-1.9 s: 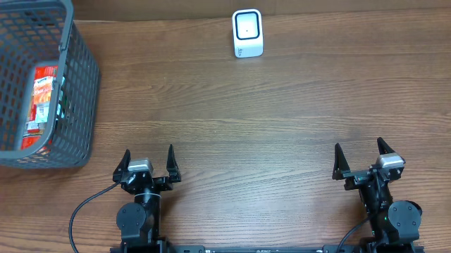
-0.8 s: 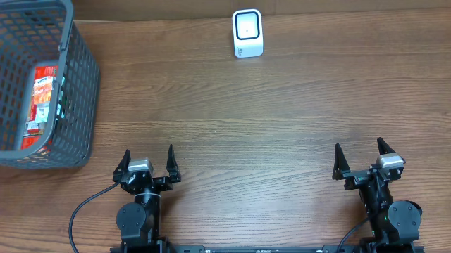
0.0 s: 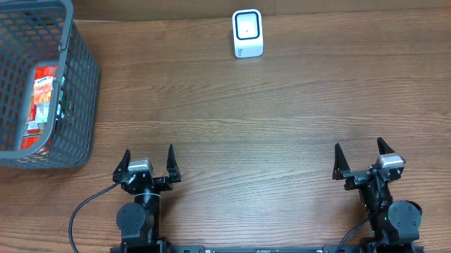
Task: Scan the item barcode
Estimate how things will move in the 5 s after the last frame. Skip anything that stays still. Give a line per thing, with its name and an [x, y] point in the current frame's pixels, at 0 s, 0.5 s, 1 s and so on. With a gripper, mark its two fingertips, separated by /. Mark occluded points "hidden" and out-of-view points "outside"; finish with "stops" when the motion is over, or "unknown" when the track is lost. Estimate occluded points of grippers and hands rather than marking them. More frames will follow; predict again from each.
left gripper: [128, 150]/[171, 145] [128, 150]/[171, 145] [128, 150]/[171, 145] [128, 150]/[171, 145] [128, 150]/[171, 145] [128, 150]/[171, 145] [128, 150]/[171, 145] [129, 151]/[174, 148] [131, 154]/[177, 153] [134, 156]/[181, 157] [146, 110]/[179, 114]

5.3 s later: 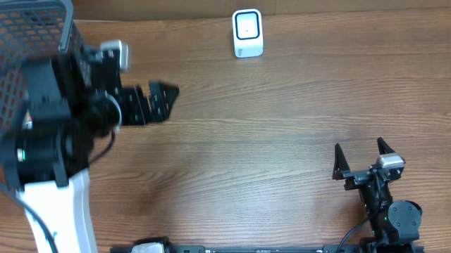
left gripper: [154, 83]/[178, 88] [105, 37]/[131, 46] [28, 21]/[50, 43] [5, 31]/[23, 45] [0, 48]/[12, 56] outside [24, 66]/[40, 78] [40, 77]/[53, 89] [41, 84]/[55, 97] stops

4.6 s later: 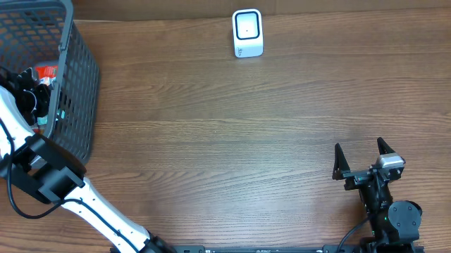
teal and orange snack packet: [48, 101] [49, 100] [46, 98] [21, 73] [16, 56] [95, 67] [174, 79] [219, 107] [254, 138] stops
small green-lidded container: hidden hidden hidden hidden [20, 51] [99, 71] [177, 92] [222, 118] [254, 145] hidden hidden
left gripper: [44, 86]/[54, 97] [44, 86]/[54, 96] [42, 84]/[52, 93] [19, 57]/[28, 76] [17, 38]/[25, 65] [95, 53]/[106, 78] [173, 67]/[188, 91] [220, 97]/[232, 118] [254, 131]/[264, 147] [250, 131]/[269, 146] [246, 132]/[272, 146]

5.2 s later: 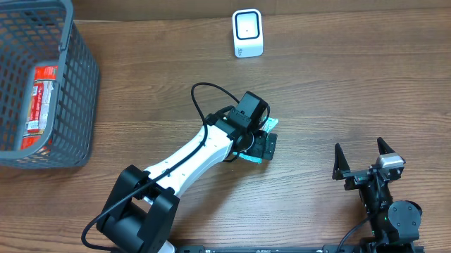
left gripper: [245, 131]/[272, 147] [248, 115]/[280, 126] [197, 74]/[225, 83] [106, 54]/[132, 65] [46, 42]/[70, 67] [23, 60]/[42, 82] [7, 81]/[25, 101] [33, 90]/[43, 107] [39, 94]/[47, 111] [41, 96]/[48, 115] [42, 97]/[48, 117]

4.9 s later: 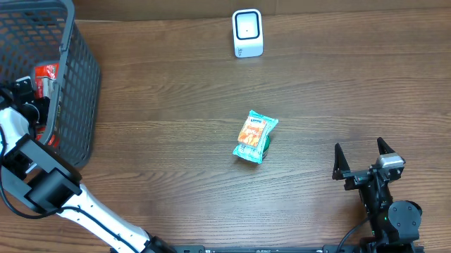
long pasta packet with orange-red ends: [46, 106] [49, 111] [50, 112] [50, 112] [50, 113] [51, 113] [51, 113] [53, 114] [57, 113] stops
slim red packet: [38, 101] [32, 118] [29, 124] stops
left gripper: [42, 97]/[48, 117] outside [8, 65]/[20, 84] [32, 79]/[42, 99] [37, 89]/[47, 104] [37, 97]/[48, 106] [37, 101]/[48, 107] [39, 104]/[50, 110] [39, 100]/[50, 110] [39, 88]/[50, 104] [36, 88]/[48, 106]

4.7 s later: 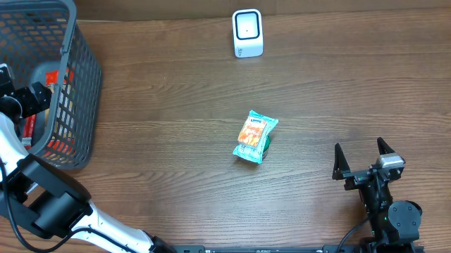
slim red packet: [29, 124] [29, 124] [29, 124] [29, 124] [30, 123] [30, 123] [30, 122] [30, 122] [33, 120] [40, 117] [45, 113]
left gripper: [38, 83]/[51, 100] [35, 92]/[47, 109] [33, 100]/[43, 118] [30, 107]/[40, 125] [28, 104]/[37, 122] [26, 102]/[34, 119] [17, 87]/[26, 106] [18, 94]/[27, 114] [29, 105]/[37, 124] [37, 103]/[45, 122] [34, 71]/[44, 91]

